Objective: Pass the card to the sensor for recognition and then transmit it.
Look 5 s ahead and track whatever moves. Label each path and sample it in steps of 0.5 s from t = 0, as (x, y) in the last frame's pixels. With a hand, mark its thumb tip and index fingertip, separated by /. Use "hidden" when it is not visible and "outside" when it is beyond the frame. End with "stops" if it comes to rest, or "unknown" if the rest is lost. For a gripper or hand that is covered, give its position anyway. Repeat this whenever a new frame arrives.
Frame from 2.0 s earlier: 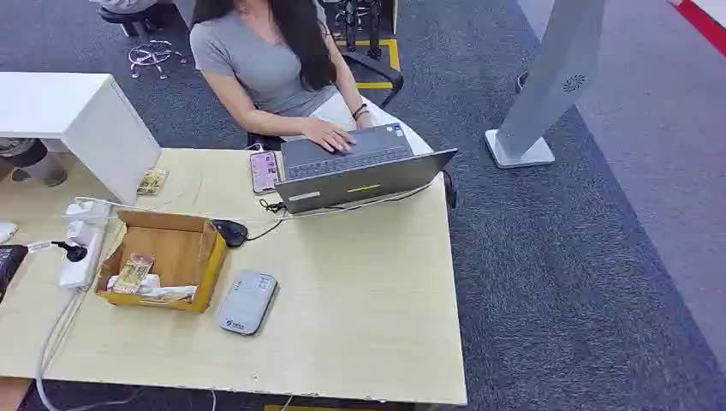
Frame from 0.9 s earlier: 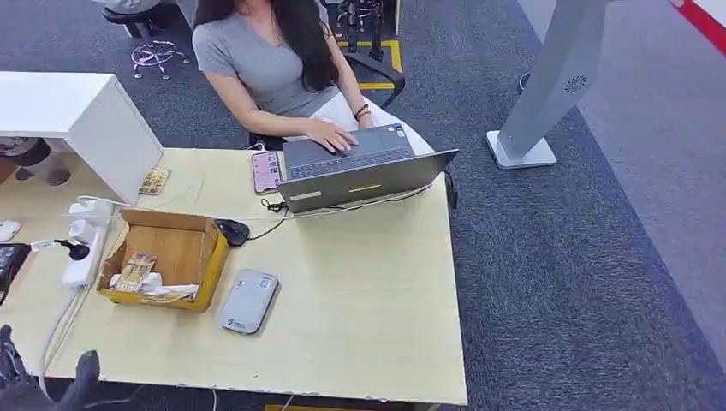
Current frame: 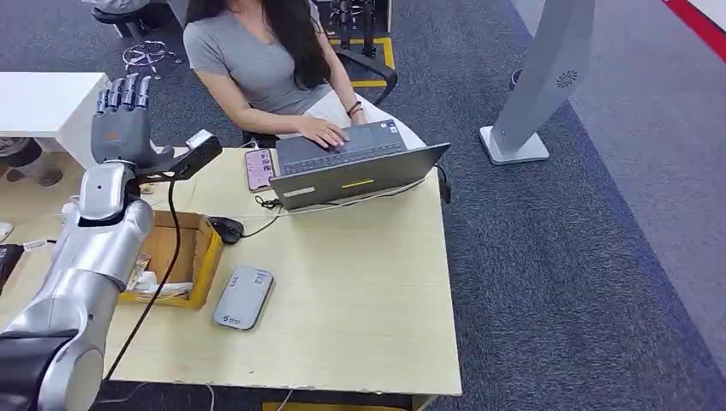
gold trading card: hidden hidden hidden hidden (166, 149) (168, 162) (168, 156) (167, 153) (208, 171) (262, 192) (266, 201)
grey robot hand: (170, 149)/(147, 77) (168, 160)/(149, 92) (168, 164)/(151, 95) (171, 168)/(155, 100) (172, 171)/(156, 104) (173, 174)/(159, 107) (169, 162)/(161, 125) (168, 158)/(164, 139) (210, 178)/(206, 159) (267, 202)/(263, 184) (271, 209)/(269, 191)
human hand on the left: (341, 131)/(348, 140) (292, 100)/(301, 104) (170, 158)/(154, 169) (165, 148)/(153, 156) (167, 136)/(158, 140) (175, 151)/(166, 151) (178, 156)/(169, 151) (235, 136)/(236, 140) (304, 125)/(311, 135) (344, 126)/(352, 137) (345, 128)/(353, 138)

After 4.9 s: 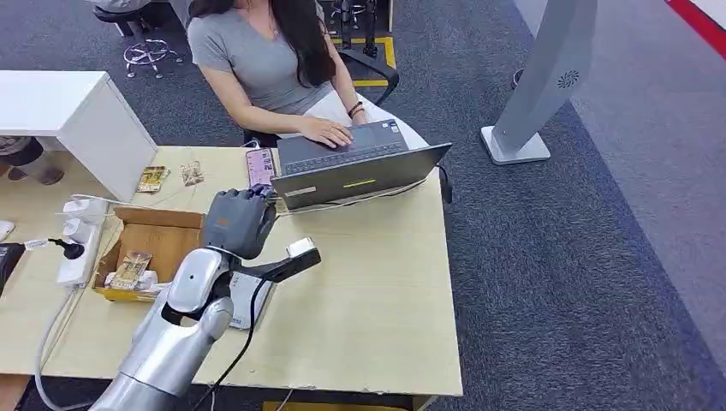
gold trading card: (265, 196) (269, 217) (272, 253) (268, 266) (243, 280) (232, 288) (230, 285) (224, 257) (186, 181) (147, 104) (172, 130)
grey robot hand: (271, 205)/(269, 188) (270, 223)/(270, 203) (272, 259)/(272, 242) (270, 271)/(268, 253) (244, 286)/(242, 270) (232, 295)/(230, 279) (229, 292)/(227, 277) (220, 263)/(218, 248) (182, 187)/(177, 170) (144, 111)/(136, 92) (142, 121)/(125, 81)
human hand on the left: (345, 128)/(353, 139) (346, 126)/(354, 134) (345, 128)/(353, 138) (345, 128)/(353, 138) (346, 128)/(354, 138) (346, 128)/(355, 139) (346, 128)/(354, 137) (328, 126)/(336, 138) (247, 118)/(257, 143) (167, 110)/(178, 148) (180, 130)/(182, 153)

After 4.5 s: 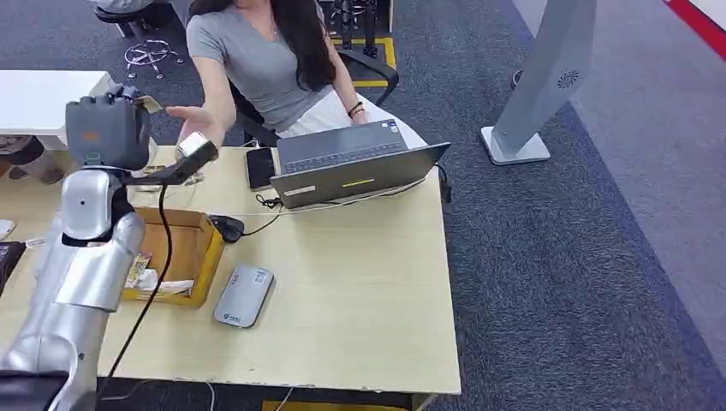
gold trading card: (147, 104) (172, 130) (197, 156) (215, 175) (222, 182) stops
grey robot hand: (144, 111)/(136, 92) (142, 121)/(125, 81) (140, 131)/(113, 69) (151, 179)/(120, 110) (182, 284)/(152, 228) (187, 329)/(166, 265) (180, 337)/(168, 269) (177, 338)/(168, 270) (174, 332)/(165, 265) (170, 321)/(159, 255) (166, 310)/(154, 246)
human hand on the left: (167, 110)/(178, 148) (180, 130)/(182, 153) (193, 149)/(187, 159) (238, 152)/(231, 155) (330, 128)/(336, 136) (348, 123)/(356, 136) (346, 113)/(355, 120) (275, 37)/(270, 39) (262, 23)/(255, 25) (300, 62)/(299, 65) (338, 101)/(344, 106)

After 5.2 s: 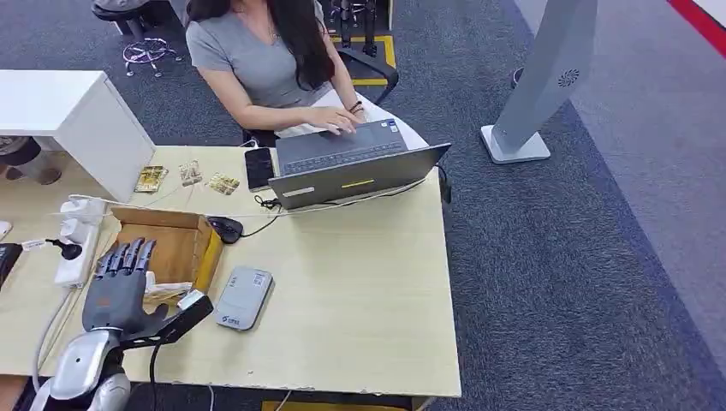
gold trading card: hidden hidden (165, 288) (162, 234) (157, 154) (156, 72) (174, 59) (179, 73) (192, 111) (205, 171) (202, 186)
grey robot hand: (165, 305)/(152, 242) (162, 300)/(154, 260) (160, 295)/(155, 278) (156, 239)/(153, 222) (149, 158)/(143, 137) (148, 75)/(137, 49) (166, 66)/(158, 39) (172, 79)/(164, 53) (179, 97)/(163, 52) (188, 147)/(150, 73) (83, 269)/(56, 223)
human hand on the left: (353, 117)/(362, 123) (353, 120)/(358, 130) (354, 124)/(355, 137) (354, 123)/(355, 137) (353, 123)/(353, 136) (348, 114)/(349, 129) (282, 81)/(282, 94) (188, 76)/(174, 76) (191, 103)/(178, 106) (194, 141)/(174, 147) (278, 129)/(272, 136)

